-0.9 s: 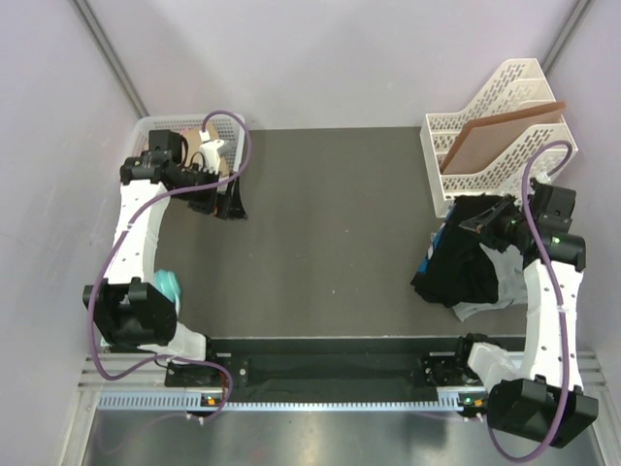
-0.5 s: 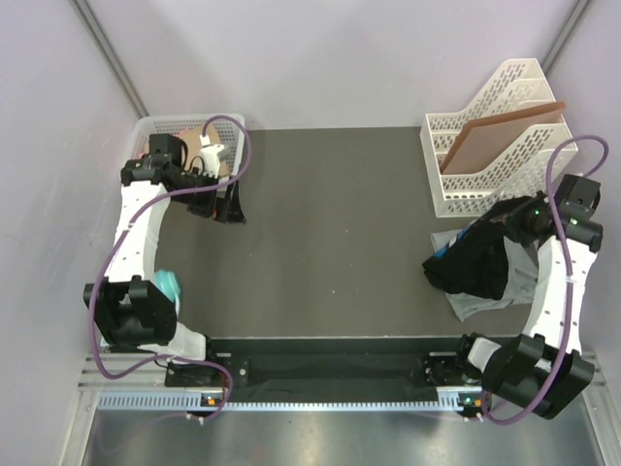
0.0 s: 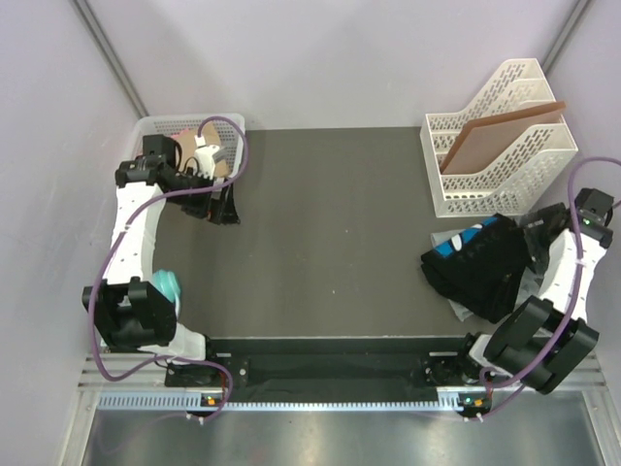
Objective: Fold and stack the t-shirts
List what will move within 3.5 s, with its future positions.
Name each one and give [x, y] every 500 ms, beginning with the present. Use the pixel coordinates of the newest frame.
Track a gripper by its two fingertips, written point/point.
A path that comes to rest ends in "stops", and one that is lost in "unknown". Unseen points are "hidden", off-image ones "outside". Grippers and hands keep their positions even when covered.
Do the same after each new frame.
black t-shirt with blue print: [478, 266] [488, 271] stops
robot's left gripper: [215, 213]/[240, 221] [211, 214]/[236, 222] [211, 214]/[236, 223] [211, 218]/[237, 225] [210, 224]/[236, 230] [209, 238]/[236, 244] [209, 235]/[237, 240] unknown
robot's right gripper: [514, 230]/[526, 262] [541, 201]/[553, 239] [486, 214]/[495, 248] [471, 242]/[482, 274] [439, 184]/[459, 209] [294, 265]/[327, 253] [313, 250]/[348, 237] unknown

